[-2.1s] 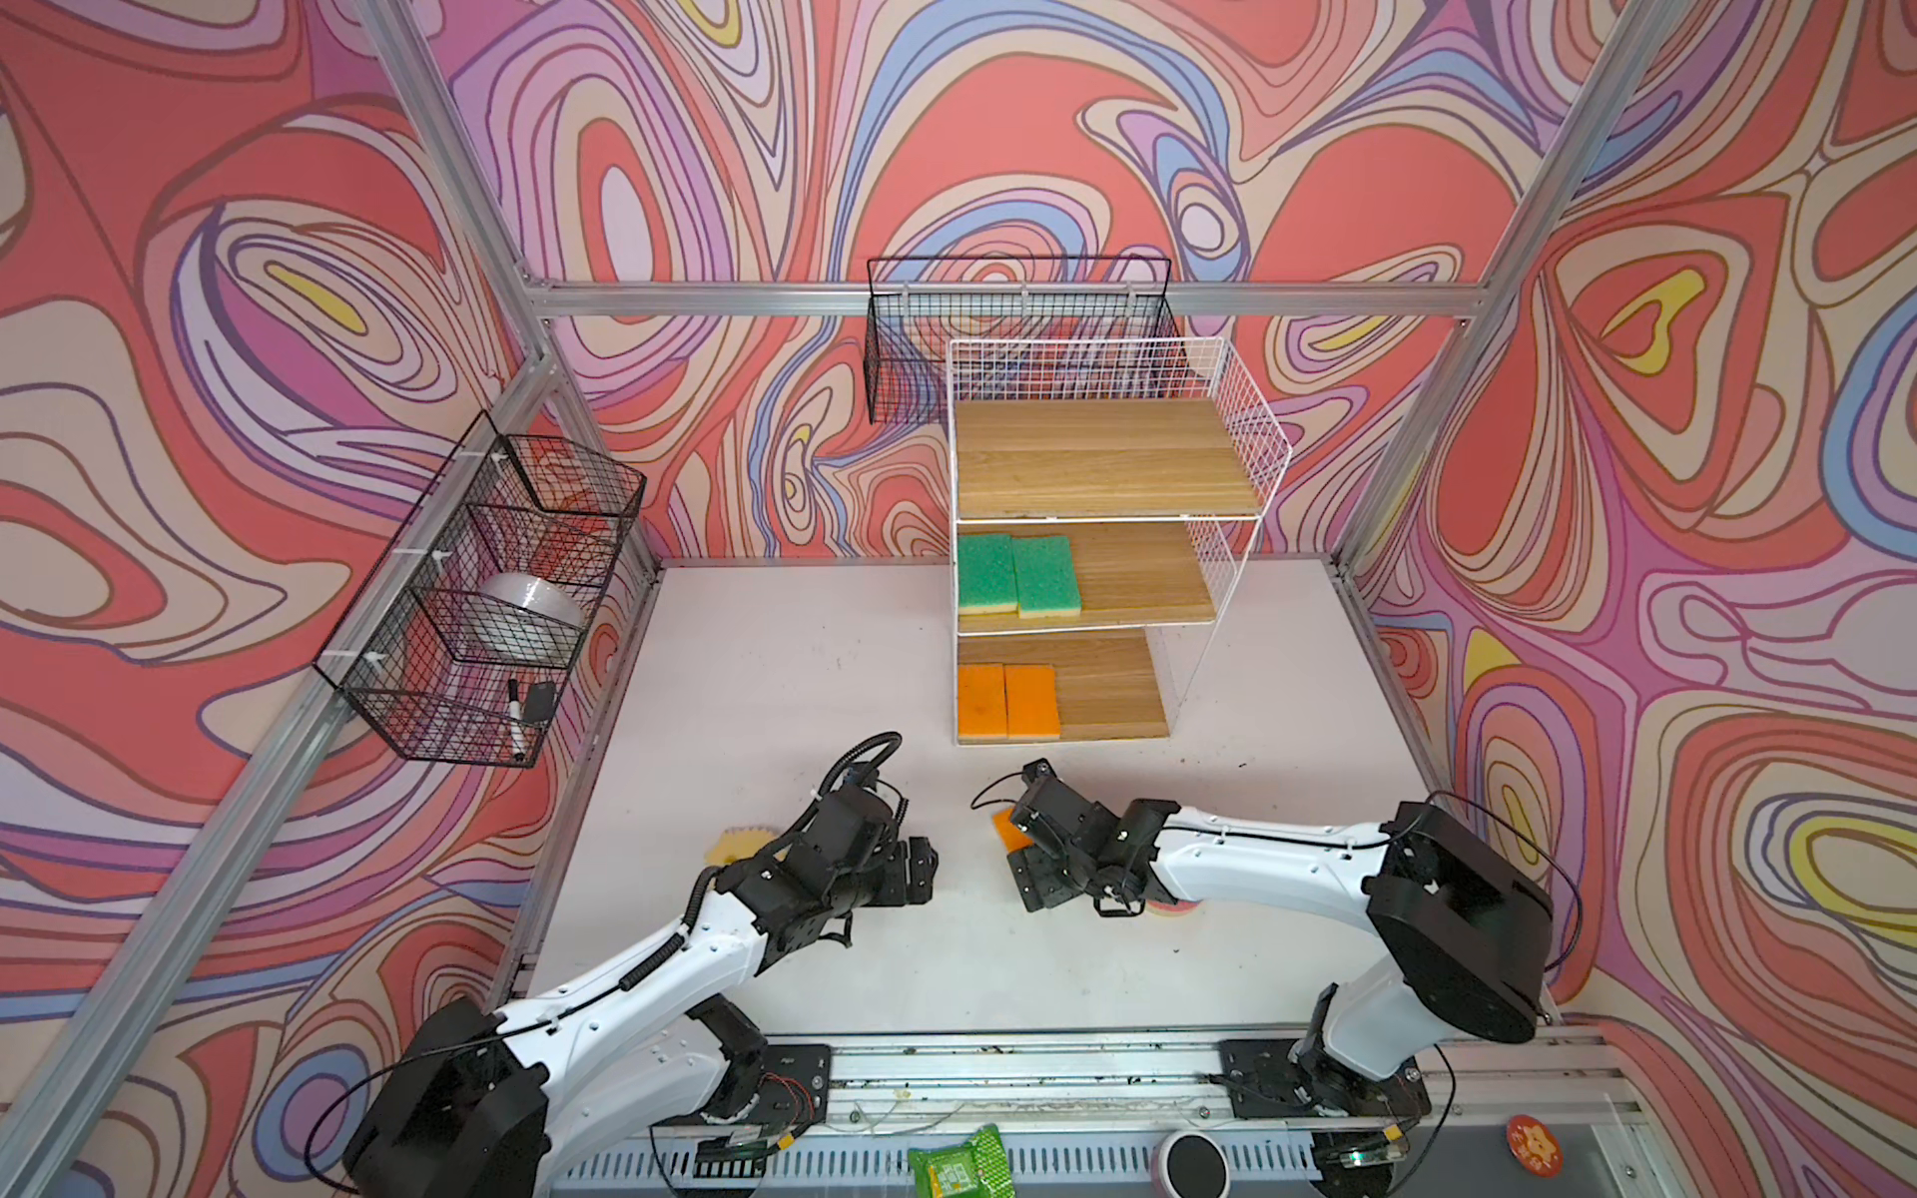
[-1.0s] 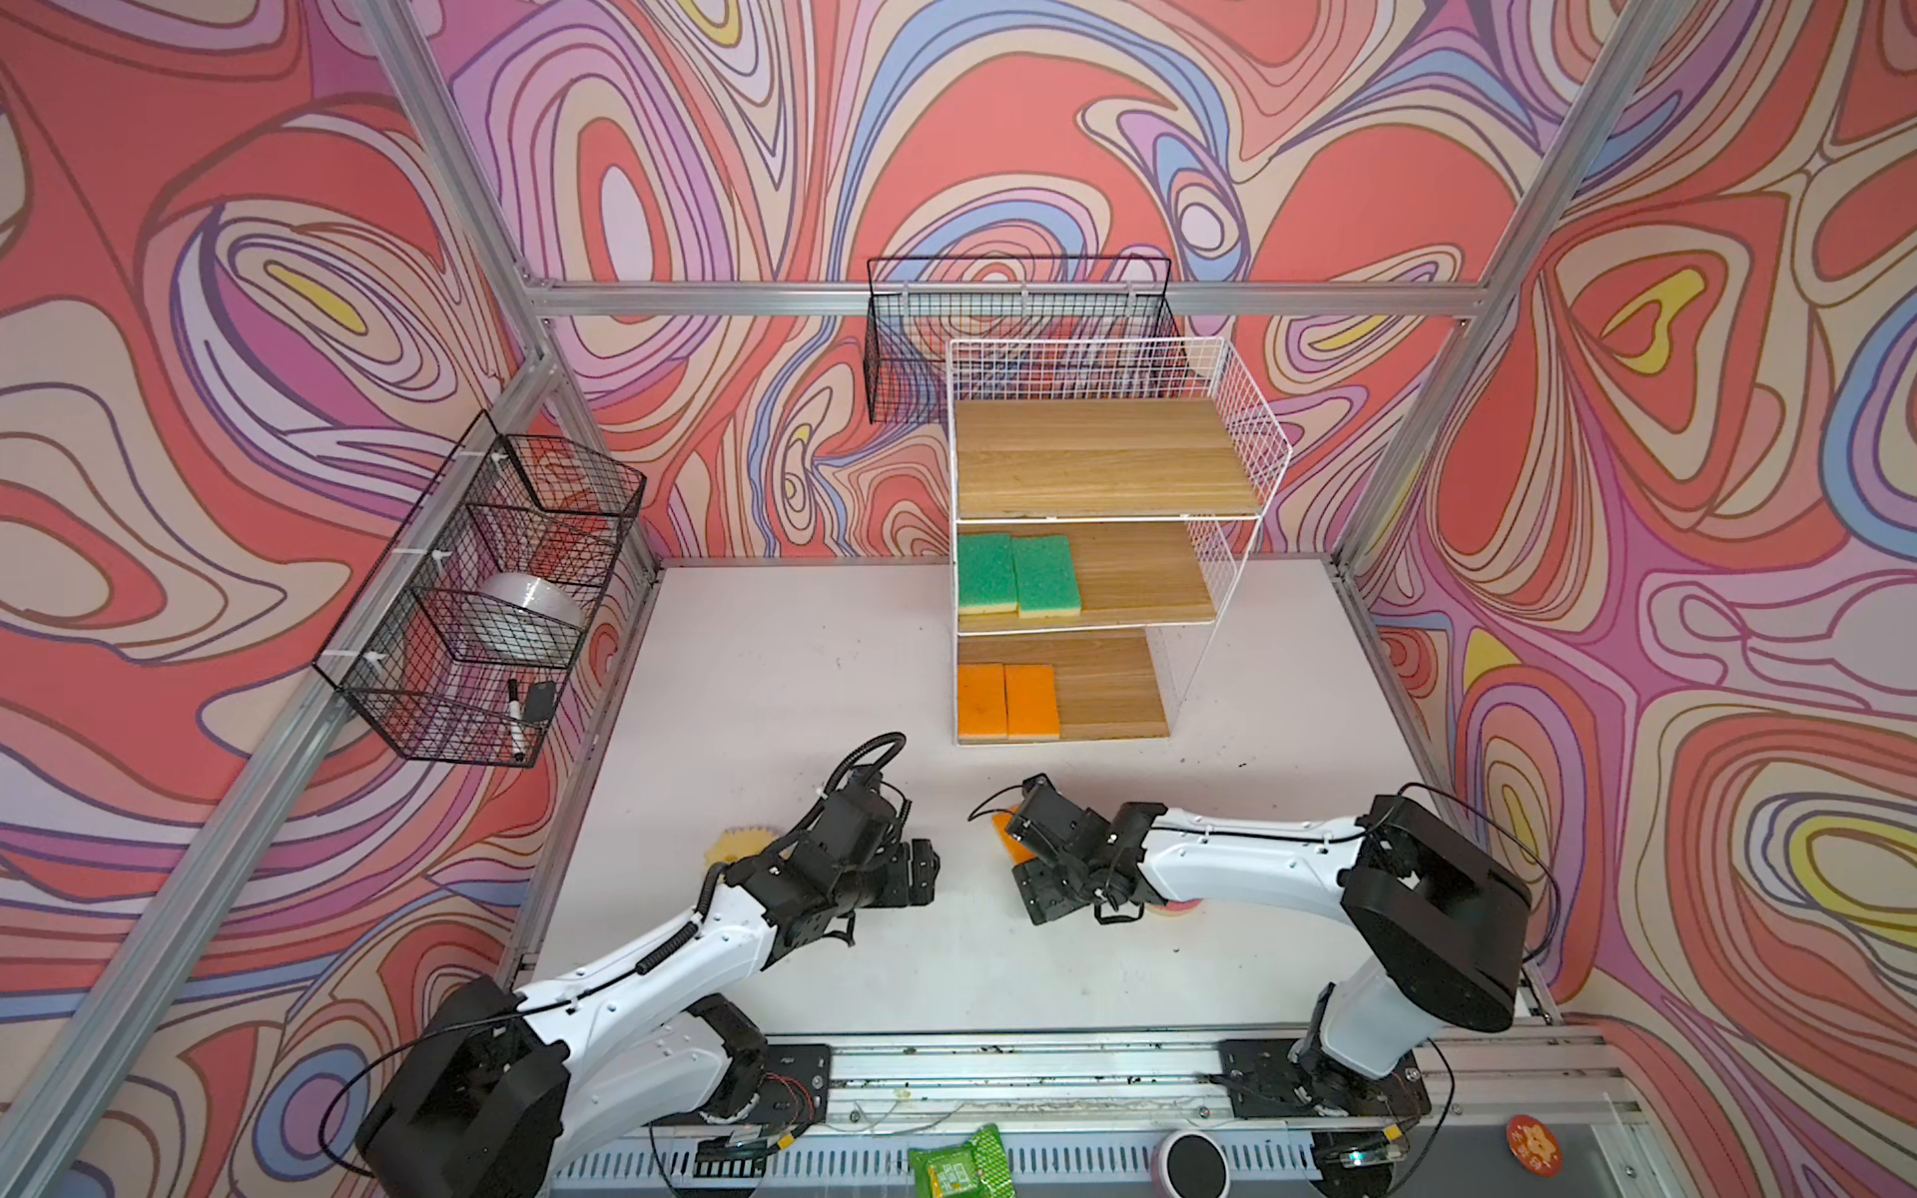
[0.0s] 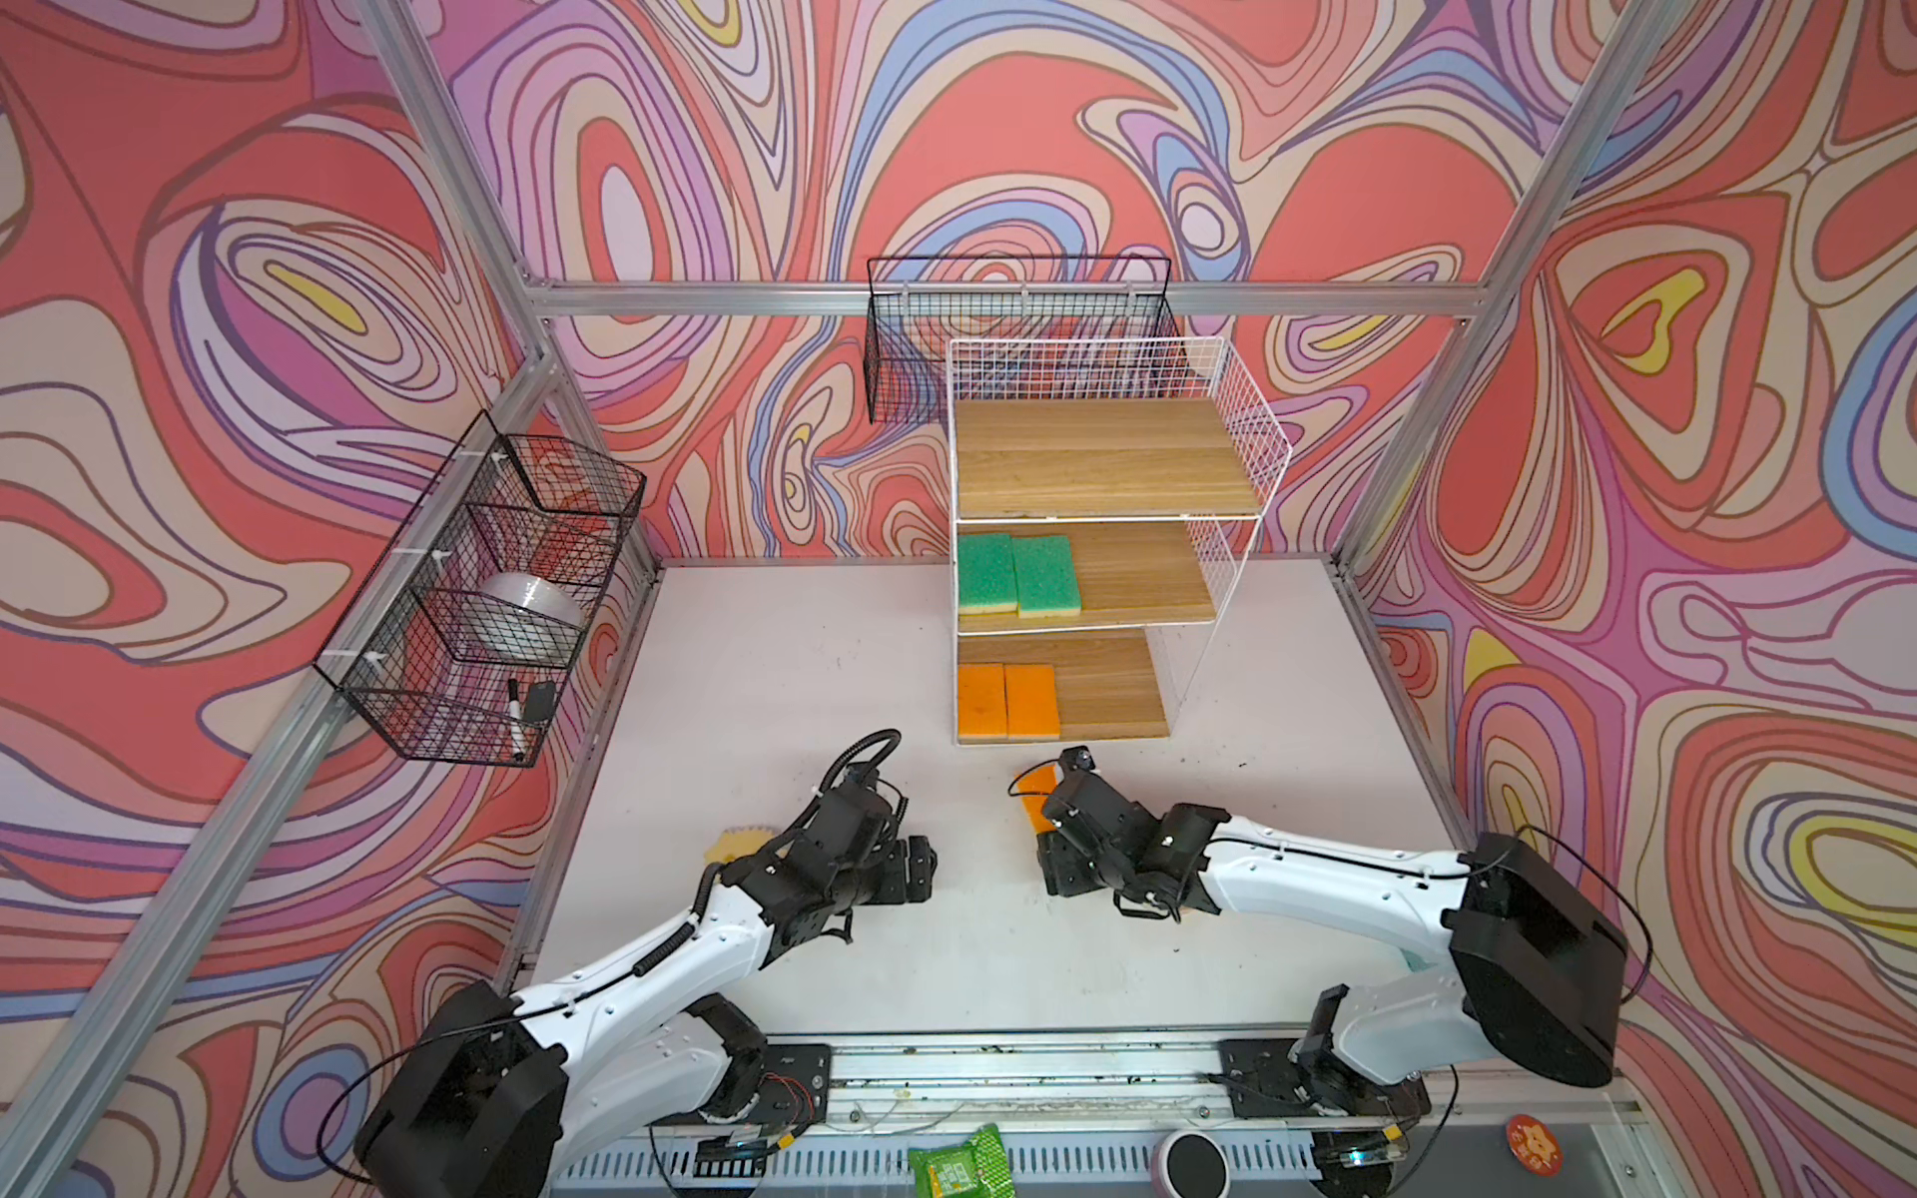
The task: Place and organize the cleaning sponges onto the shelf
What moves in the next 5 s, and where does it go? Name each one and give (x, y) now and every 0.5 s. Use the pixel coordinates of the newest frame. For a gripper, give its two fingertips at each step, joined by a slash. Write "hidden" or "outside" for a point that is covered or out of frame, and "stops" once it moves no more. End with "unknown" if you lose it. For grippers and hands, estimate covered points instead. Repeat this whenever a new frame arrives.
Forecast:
orange rectangular sponge: (1039, 800) (1078, 740) (1081, 701) stops
robot's right gripper: (1044, 853)/(1094, 843) (1066, 785)/(1114, 788) (1066, 743)/(1111, 750) (1062, 722)/(1106, 726) (1067, 723)/(1112, 728) (1062, 722)/(1113, 727) (1068, 725)/(1113, 729) (1075, 727)/(1119, 732) (1081, 728)/(1124, 735) (1063, 727)/(1116, 732) (1057, 728)/(1119, 732)

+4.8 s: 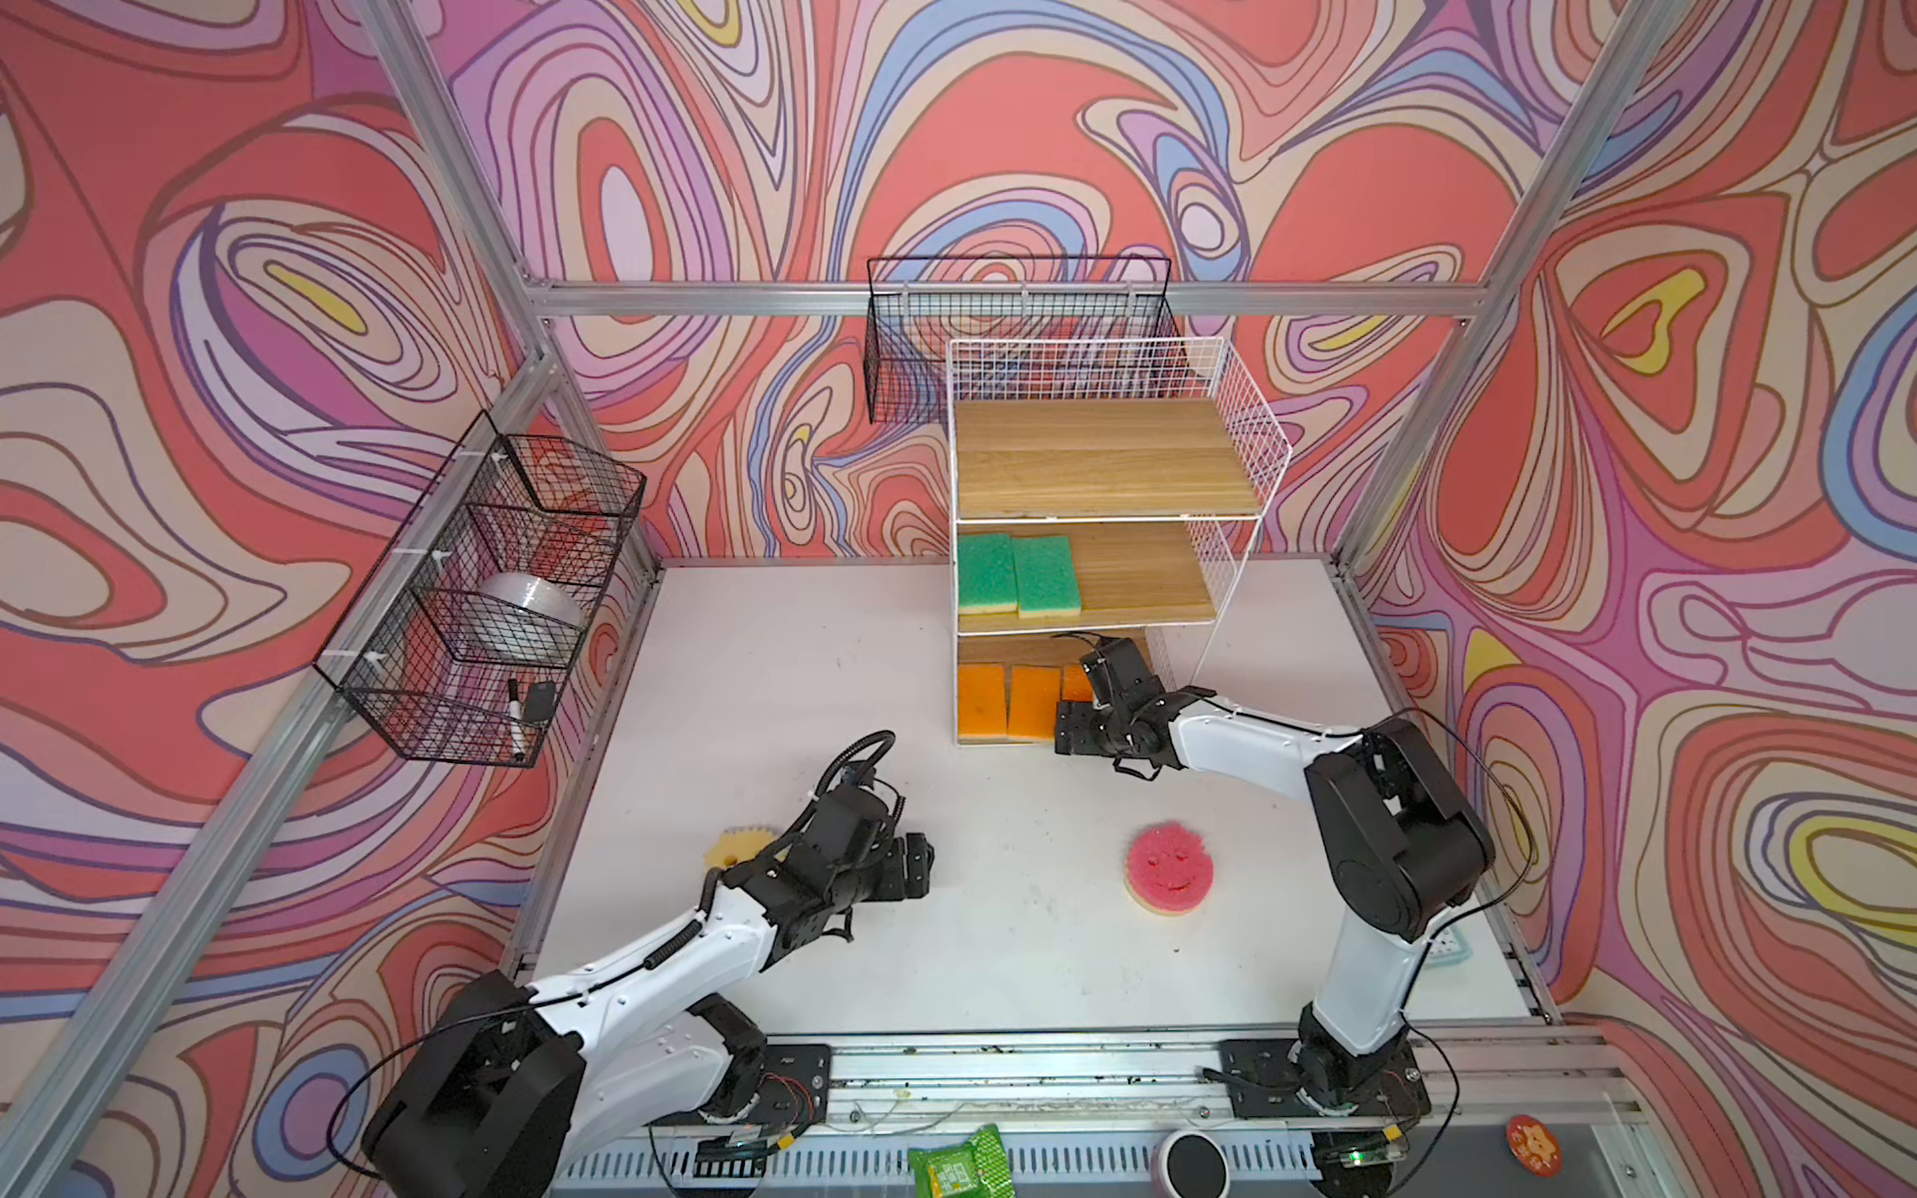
robot's right gripper: (1057, 730)/(1113, 733) (1068, 729)/(1129, 733) (1073, 702)/(1127, 708) (1064, 696)/(1118, 703) (1052, 689)/(1106, 696) (1044, 692)/(1097, 695) (1047, 685)/(1102, 683) (1053, 687)/(1108, 684) (1059, 707)/(1113, 706) (1085, 730)/(1135, 728) (1132, 780)/(1182, 784)

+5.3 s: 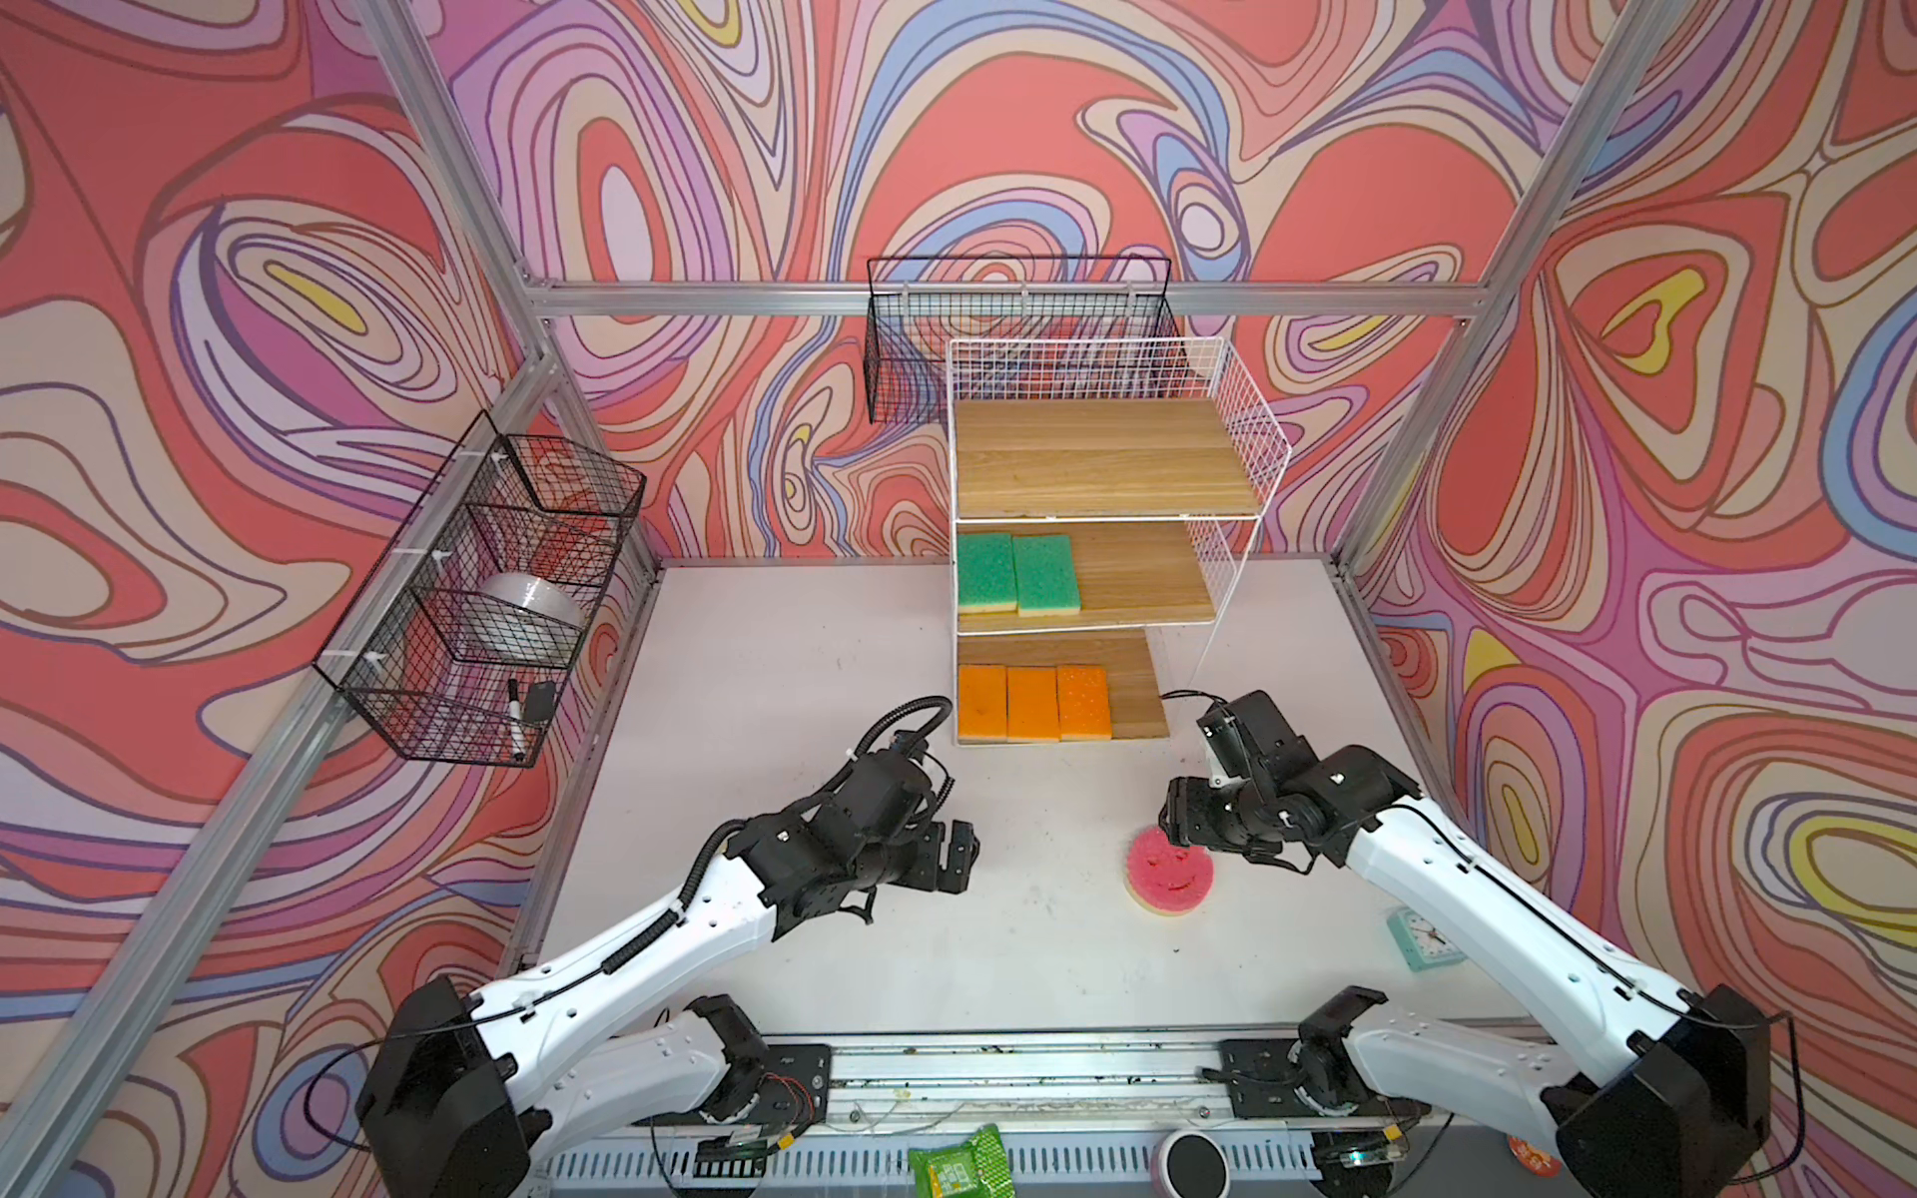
pink round smiley sponge: (1168, 869) (1168, 869) (1166, 869) (1156, 869) (1156, 860) (1153, 800) (1148, 677) (1126, 558) (1080, 486) (1039, 450) (1026, 452)
robot's right gripper: (1164, 821)/(1213, 828) (1201, 829)/(1237, 846) (1176, 845)/(1207, 863) (1171, 854)/(1196, 867) (1177, 851)/(1195, 858) (1175, 785)/(1194, 792) (1183, 661)/(1202, 667) (1153, 538)/(1171, 542) (1103, 468)/(1120, 472) (1074, 427)/(1091, 432) (1052, 431)/(1082, 439)

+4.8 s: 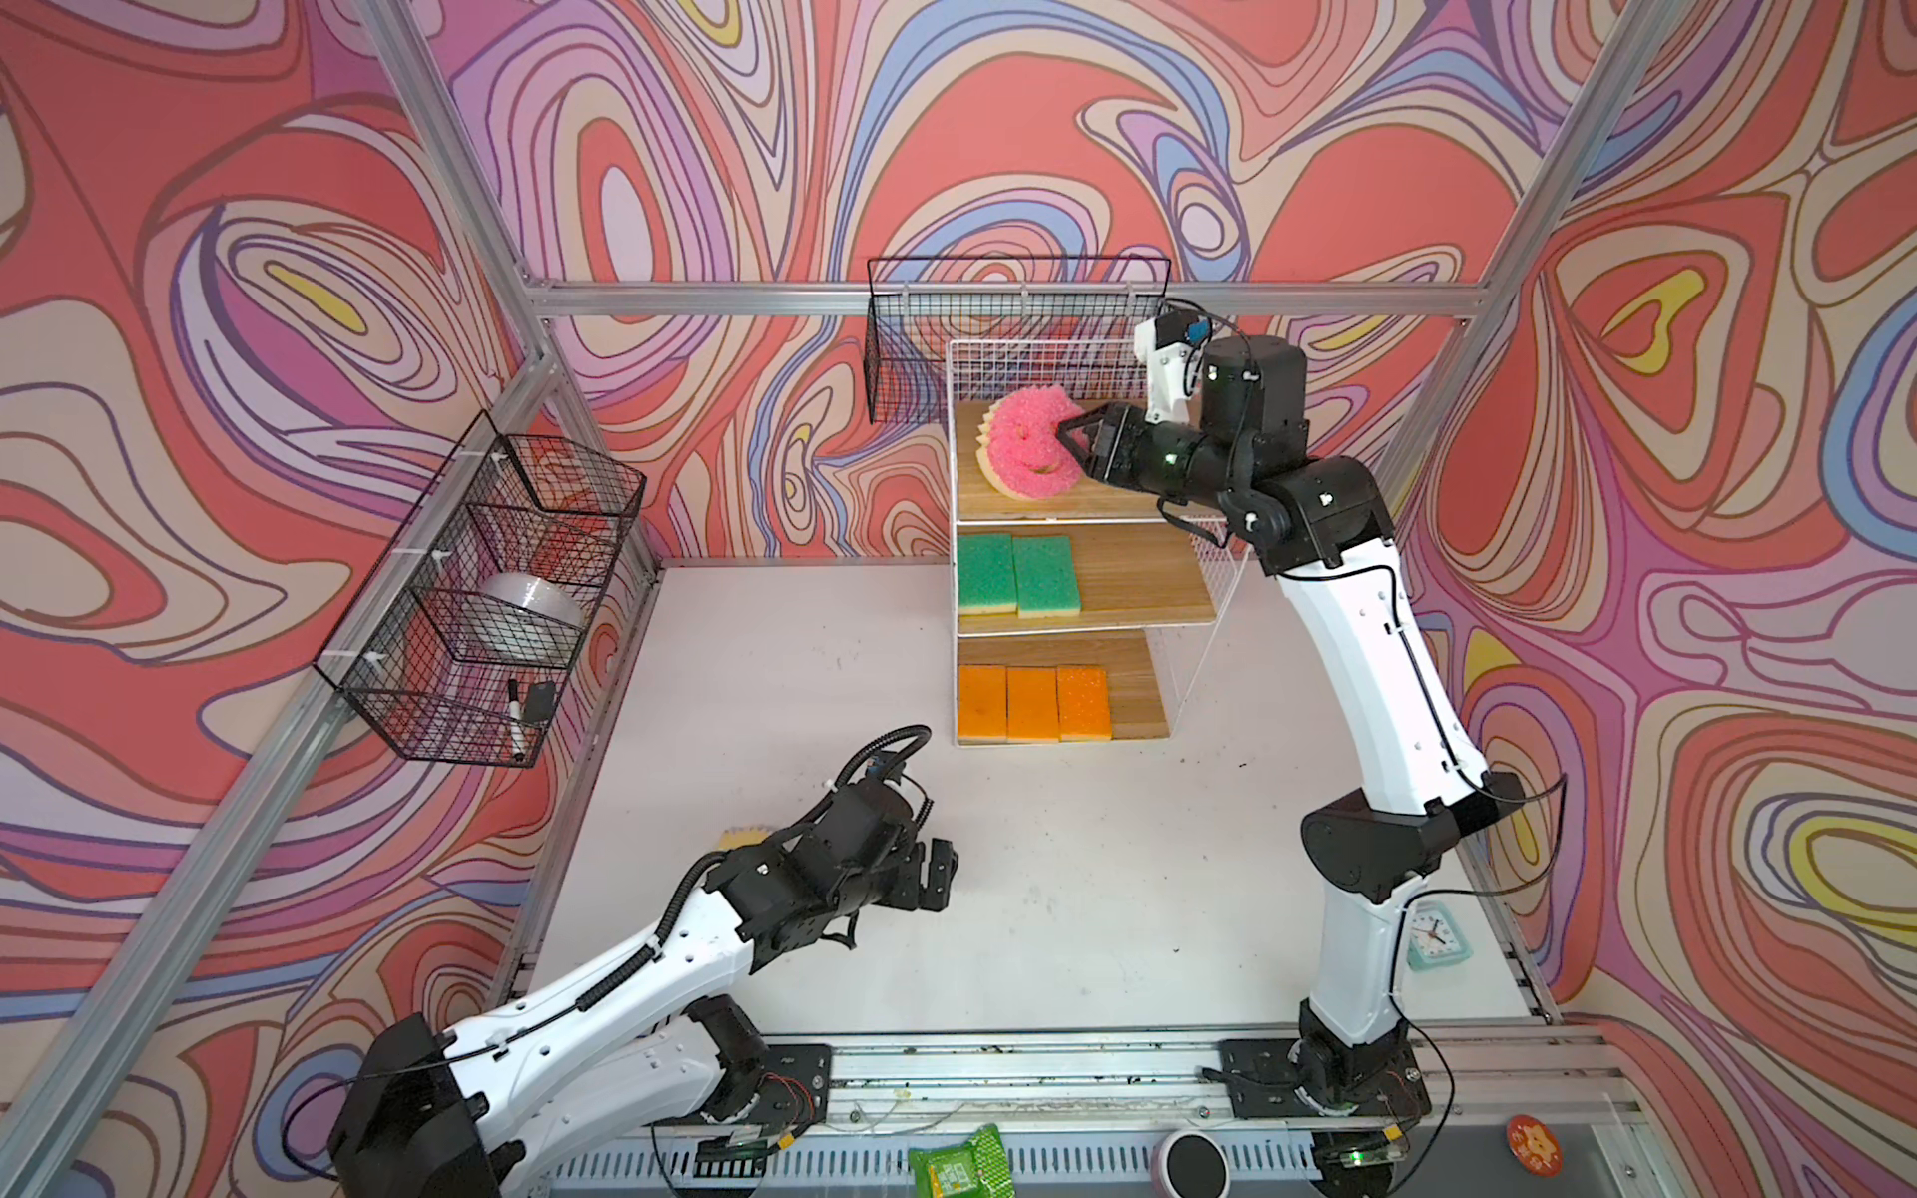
yellow round smiley sponge: (749, 869) (749, 869) (749, 869) (749, 869) (749, 869) (749, 869) (753, 866) (757, 864) (777, 861) (858, 852) (884, 851)
robot's left gripper: (881, 848)/(955, 860) (880, 848)/(954, 859) (879, 847)/(952, 858) (870, 838)/(946, 848) (810, 801)/(889, 793) (697, 852)/(779, 807) (648, 896)/(707, 823) (670, 935)/(721, 861) (716, 904)/(764, 843) (798, 871)/(850, 832) (839, 835)/(878, 817)
robot's right gripper: (1060, 430)/(1079, 436) (1044, 437)/(1080, 446) (1041, 432)/(1077, 443) (1051, 428)/(1087, 439) (1125, 412)/(1161, 422) (1116, 596)/(1146, 597) (1063, 791)/(1088, 787) (1044, 831)/(1074, 827) (1034, 832)/(1065, 828) (1014, 824)/(1047, 820) (1000, 814)/(1033, 813)

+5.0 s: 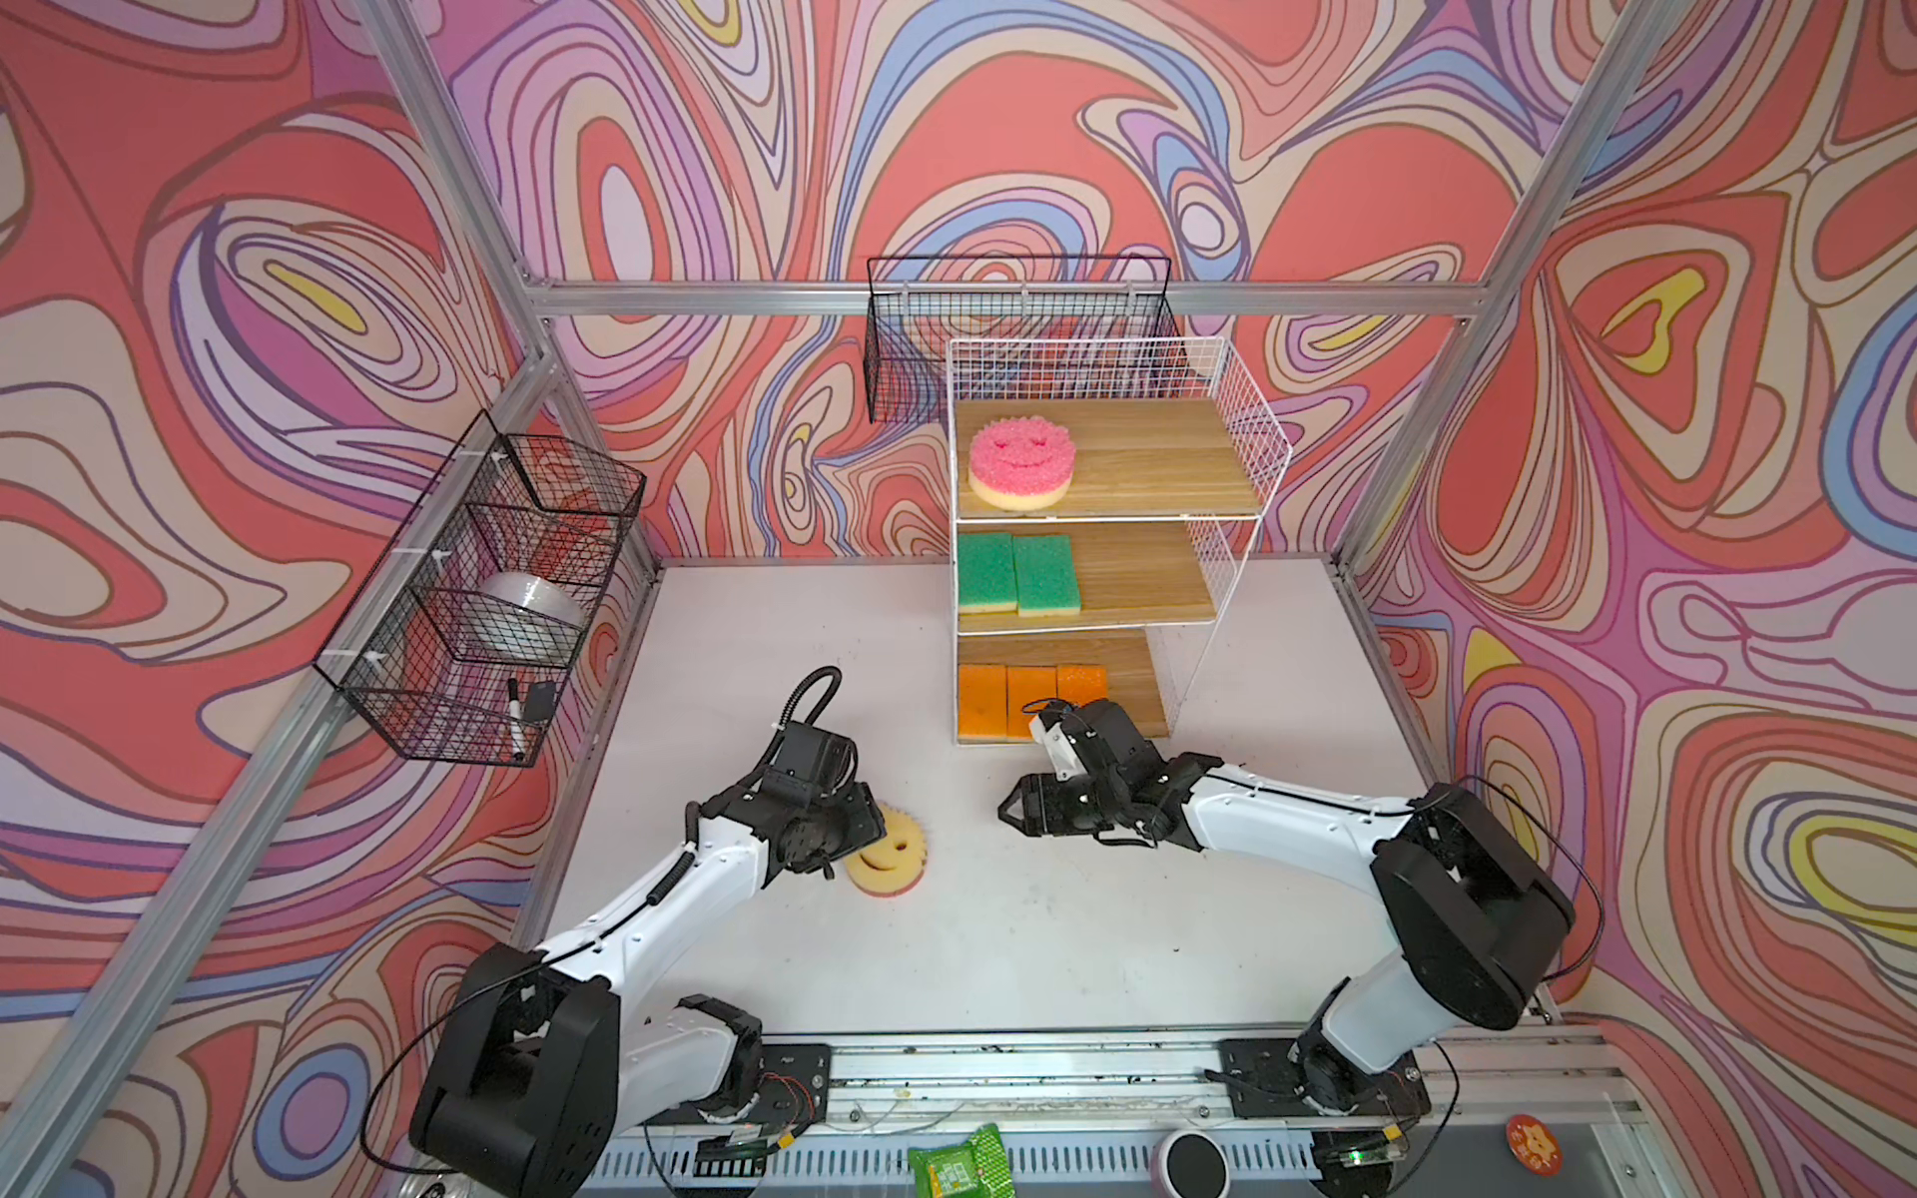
yellow round smiley sponge: (884, 851) (884, 851) (884, 851) (885, 850) (888, 846) (901, 823) (905, 815) (905, 815) (907, 815) (923, 818) (923, 821)
robot's left gripper: (841, 838)/(881, 818) (823, 837)/(871, 822) (831, 834)/(876, 822) (837, 833)/(877, 823) (852, 826)/(877, 820) (861, 800)/(883, 794) (853, 791)/(904, 775) (852, 811)/(901, 786) (876, 810)/(917, 788) (893, 811)/(923, 793) (893, 806)/(920, 789)
robot's right gripper: (1000, 814)/(1033, 813) (999, 809)/(1032, 810) (1003, 815)/(1038, 815) (1004, 815)/(1038, 815) (1005, 818)/(1039, 819) (1011, 805)/(1048, 807) (999, 794)/(1035, 801) (970, 825)/(1008, 833) (941, 820)/(974, 827) (934, 821)/(960, 830) (941, 830)/(955, 838)

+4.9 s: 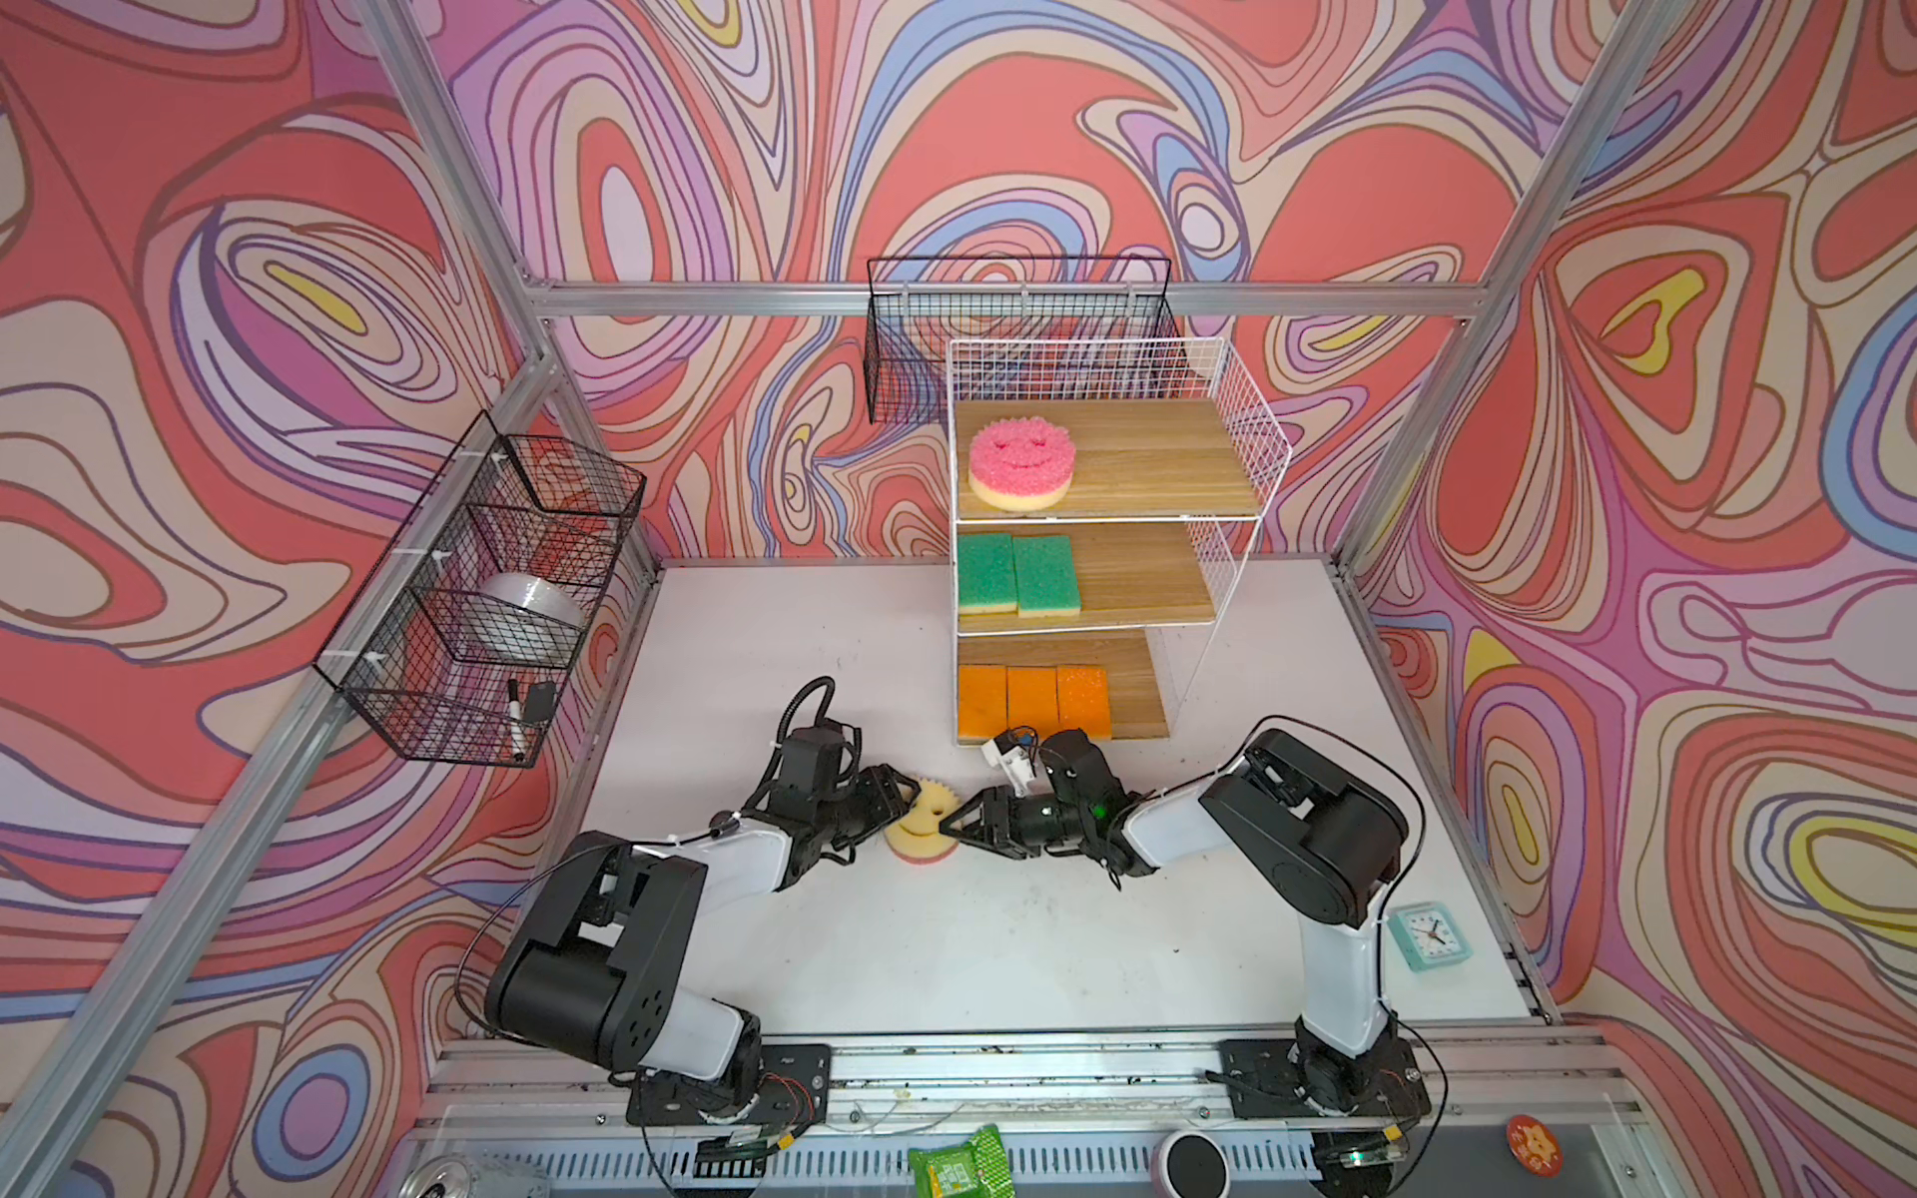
yellow round smiley sponge: (923, 821) (923, 821) (948, 801) (1010, 778) (1041, 767) (1066, 783) (1090, 800) stops
robot's left gripper: (893, 806)/(920, 789) (893, 803)/(921, 785) (867, 767)/(911, 747) (856, 783)/(902, 763) (849, 788)/(896, 769) (846, 790)/(893, 770) (848, 795)/(894, 776) (922, 828)/(977, 824) (985, 799)/(1035, 793) (1027, 795)/(1067, 787) (1031, 789)/(1070, 781)
robot's right gripper: (940, 828)/(955, 836) (949, 837)/(954, 840) (968, 813)/(974, 812) (1046, 786)/(1055, 782) (1053, 792)/(1058, 787) (1011, 845)/(1041, 806) (976, 841)/(1034, 799) (1126, 788)/(1179, 810) (1111, 784)/(1147, 811) (1100, 789)/(1125, 809) (1104, 804)/(1112, 810)

